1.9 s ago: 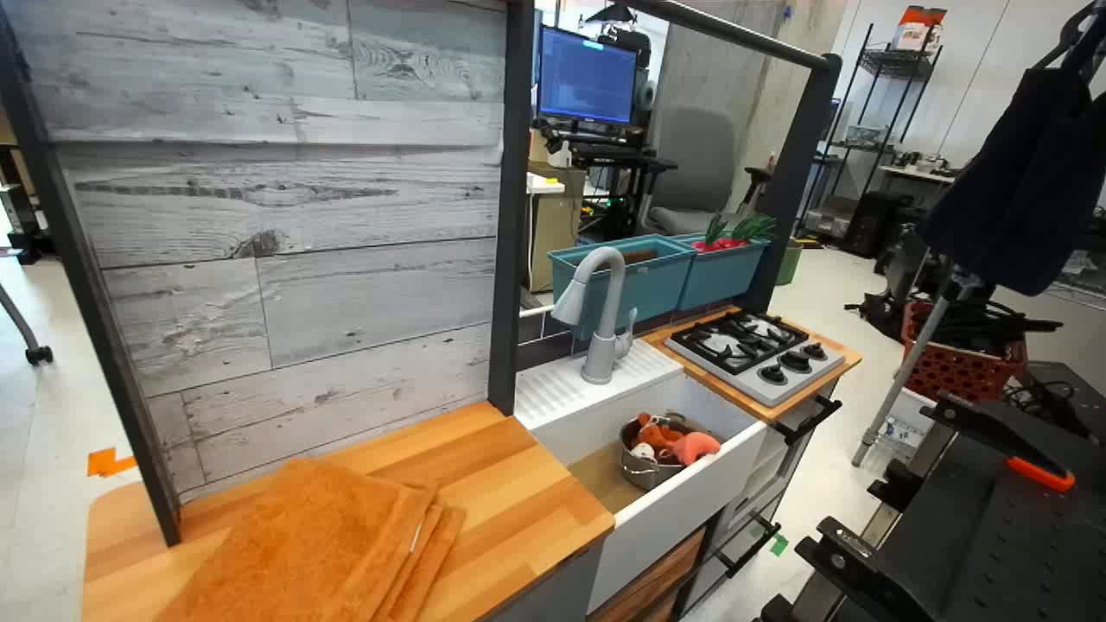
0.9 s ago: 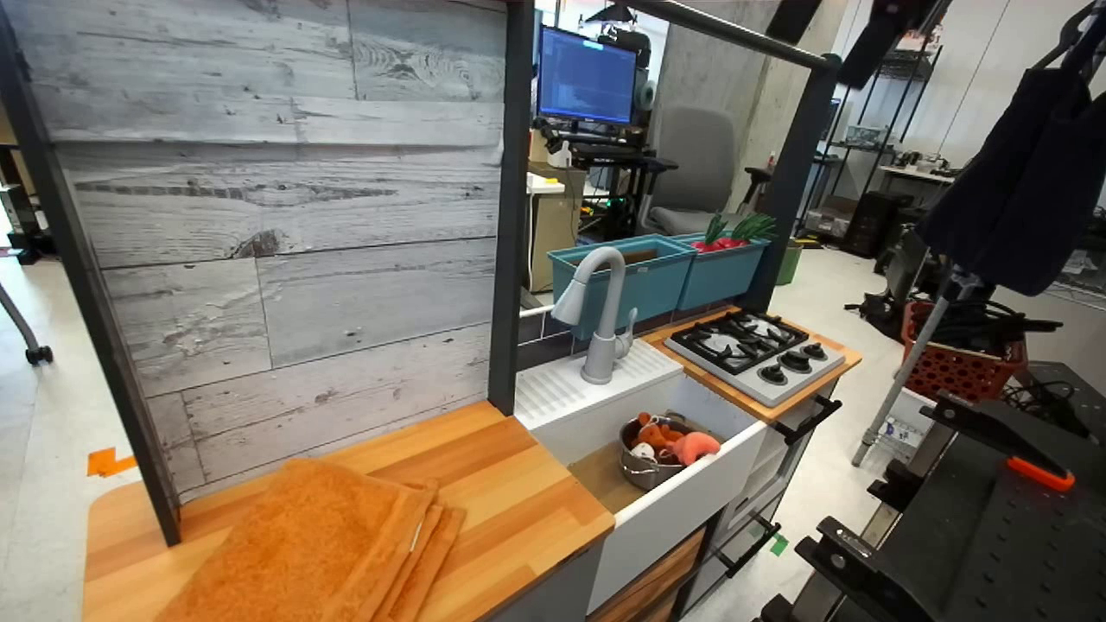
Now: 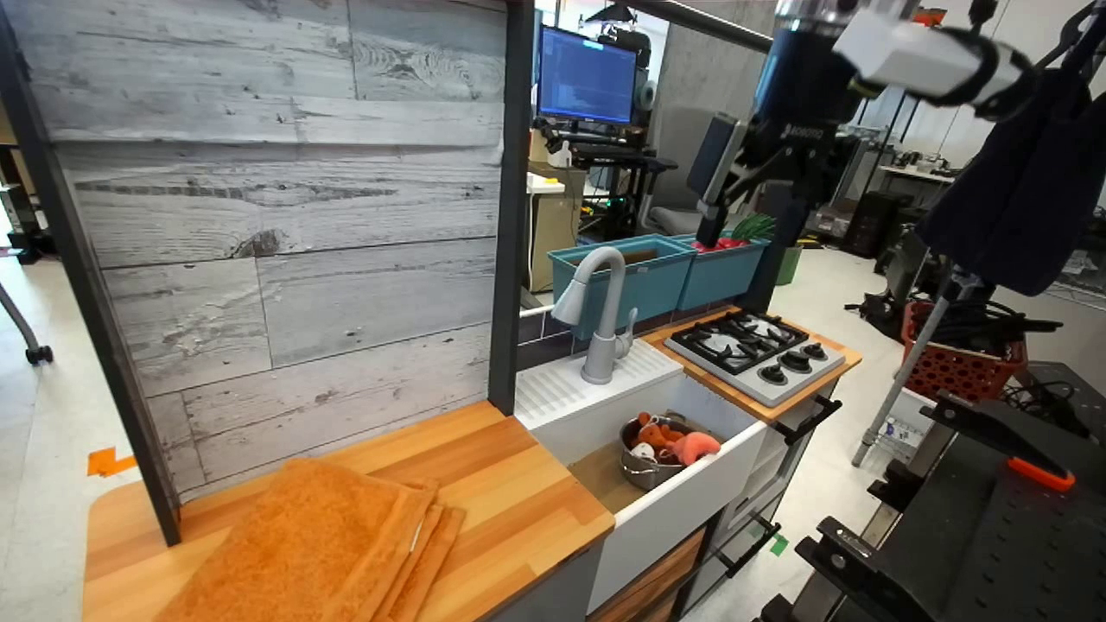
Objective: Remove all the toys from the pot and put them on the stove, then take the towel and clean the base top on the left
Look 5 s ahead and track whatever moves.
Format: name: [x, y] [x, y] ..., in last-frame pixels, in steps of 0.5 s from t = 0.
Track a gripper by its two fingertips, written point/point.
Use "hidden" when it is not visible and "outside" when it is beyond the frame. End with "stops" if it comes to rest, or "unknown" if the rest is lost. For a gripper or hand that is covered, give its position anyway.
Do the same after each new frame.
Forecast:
pink plush toy: [695, 449] [695, 449] [695, 449] [695, 449] [702, 446] [702, 443] [706, 383] [743, 281] [764, 274] [773, 340] [776, 356]
gripper: [780, 243]/[707, 244] [747, 338]/[680, 353] [747, 401]/[688, 423] [740, 417]/[679, 435] [732, 454]/[683, 459] [705, 456]/[693, 457] [706, 411]/[702, 411] [751, 291]/[746, 290] [766, 292]/[762, 291] [761, 316]/[739, 310] [796, 320]/[760, 315]

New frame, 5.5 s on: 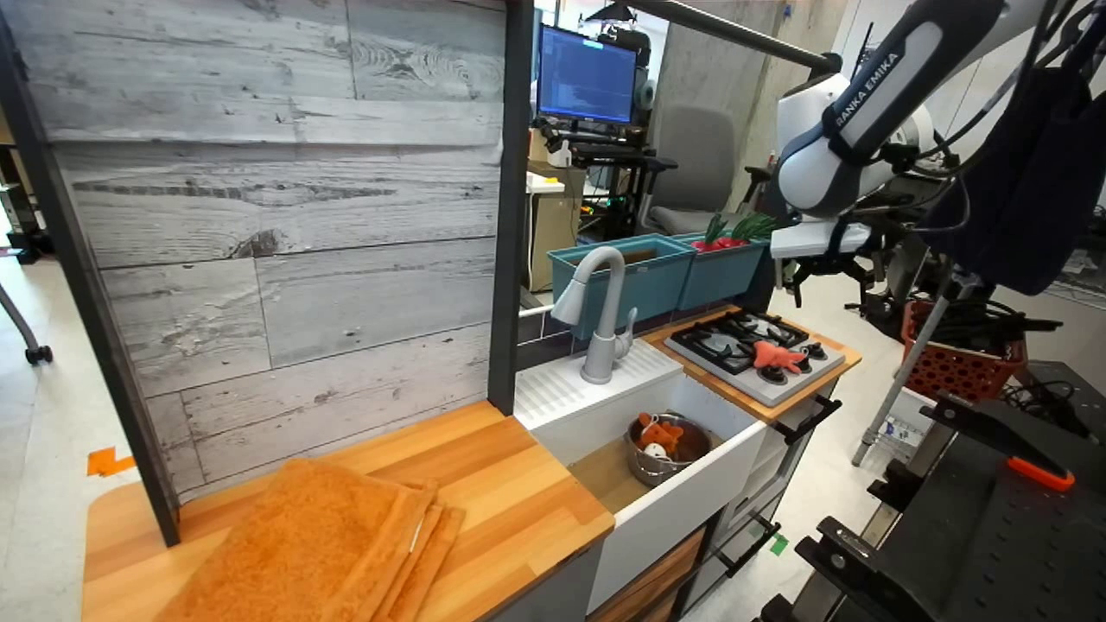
gripper: [863, 301]/[803, 305] [854, 296]/[796, 302] [836, 303]/[780, 303] [824, 278]/[775, 284] [780, 261]/[736, 265] [772, 312]/[734, 324] [733, 396]/[705, 416] [719, 410]/[693, 432] [693, 429]/[664, 450] [656, 429]/[639, 438] [670, 427]/[644, 440]

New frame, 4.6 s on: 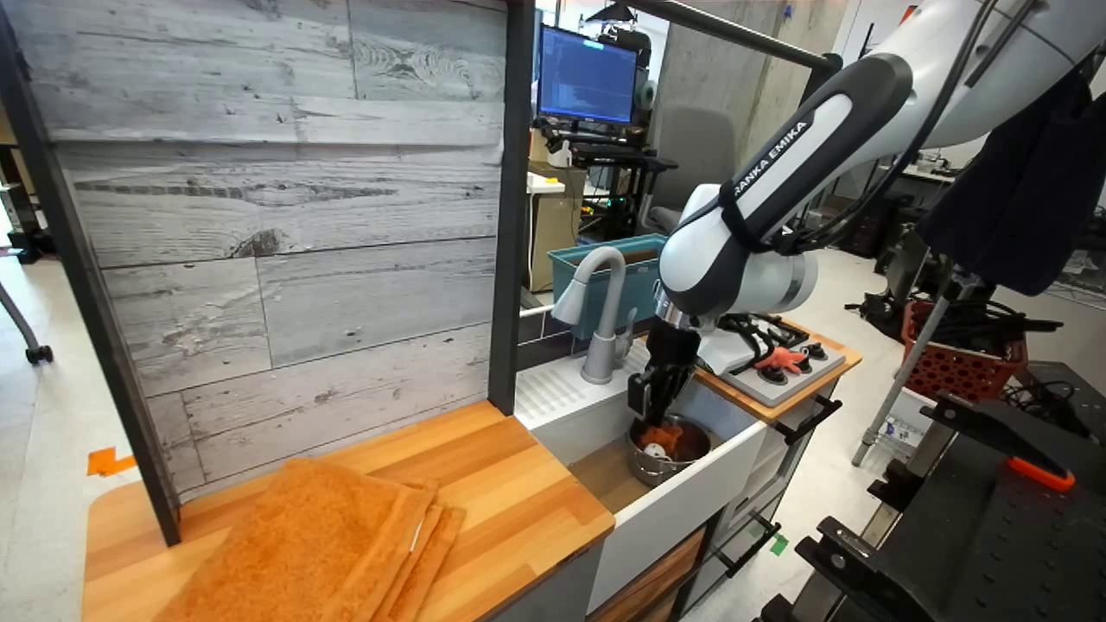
orange plush toy: [660, 437] [671, 437] [672, 439] [685, 395] [709, 322] [737, 261] [751, 270] [748, 285] [740, 296] [734, 304] [734, 304]
gripper: [653, 426]/[639, 434] [676, 431]/[647, 444] [667, 440]/[653, 447] [660, 431]/[655, 433] [692, 326]/[687, 326] [732, 243]/[727, 242] [751, 268]/[746, 266] [761, 286]/[735, 280] [761, 278]/[720, 275] [734, 310]/[697, 311] [721, 412]/[692, 426]

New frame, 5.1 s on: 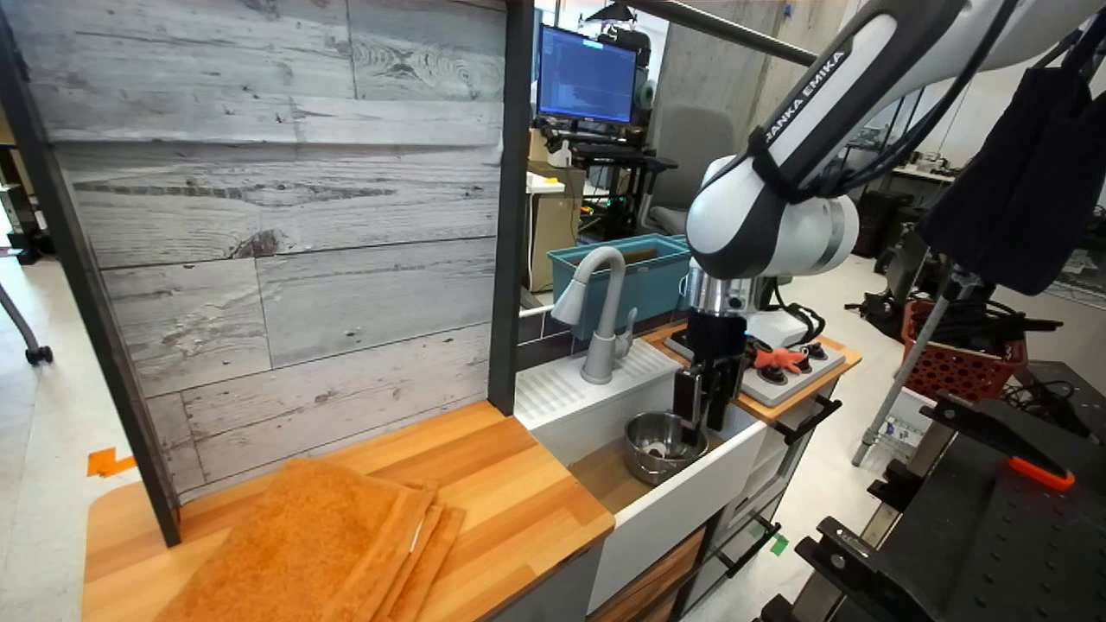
brown and white plush toy: [664, 456] [664, 456] [664, 456] [664, 456] [661, 454] [662, 437] [687, 371] [716, 290] [725, 271] [723, 300] [721, 330]
gripper: [715, 429]/[692, 444] [698, 442]/[685, 454] [697, 426]/[669, 449] [680, 440]/[660, 455] [666, 448]/[663, 450] [668, 441]/[667, 441] [687, 362]/[687, 363] [734, 268]/[734, 268] [739, 270]/[739, 270] [739, 294]/[722, 293] [745, 292]/[717, 290]

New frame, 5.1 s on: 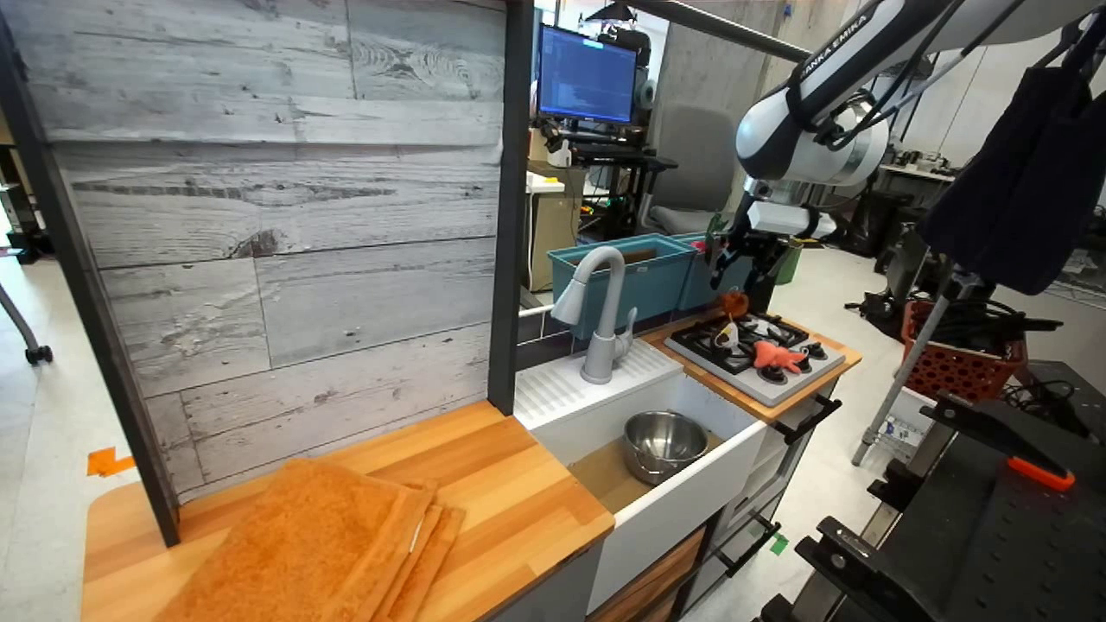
gripper: [746, 292]/[716, 290] [730, 253]/[691, 249] [711, 224]/[677, 208] [733, 270]/[694, 266] [739, 321]/[695, 326] [702, 339]/[661, 348] [539, 411]/[480, 446] [543, 414]/[486, 448] [521, 397]/[457, 442] [433, 474]/[339, 546] [401, 515]/[310, 583]

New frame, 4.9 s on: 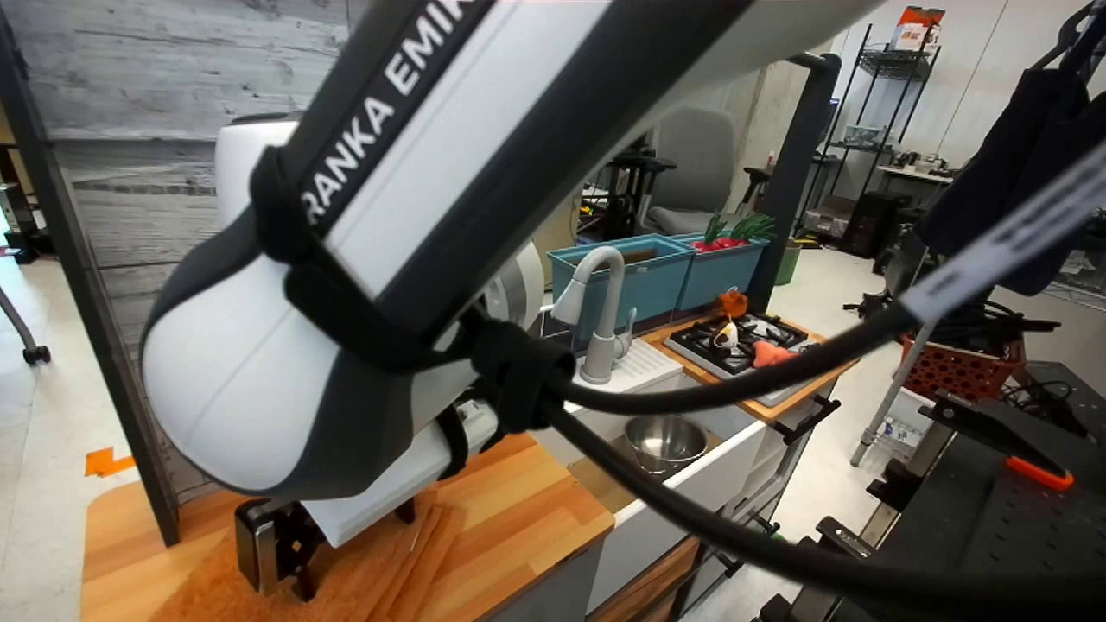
orange towel: [320, 556] [389, 556] [462, 505] [379, 574] hidden [487, 479] [399, 570] hidden [515, 511] hidden hidden
gripper: [401, 516]/[308, 586] [464, 520]/[386, 586] [529, 477]/[464, 525] [465, 537]/[385, 603] outside [537, 464]/[473, 504] [473, 534]/[393, 596] [421, 611]/outside [574, 482]/[511, 531] [533, 485]/[472, 543] [391, 540]/[295, 619]

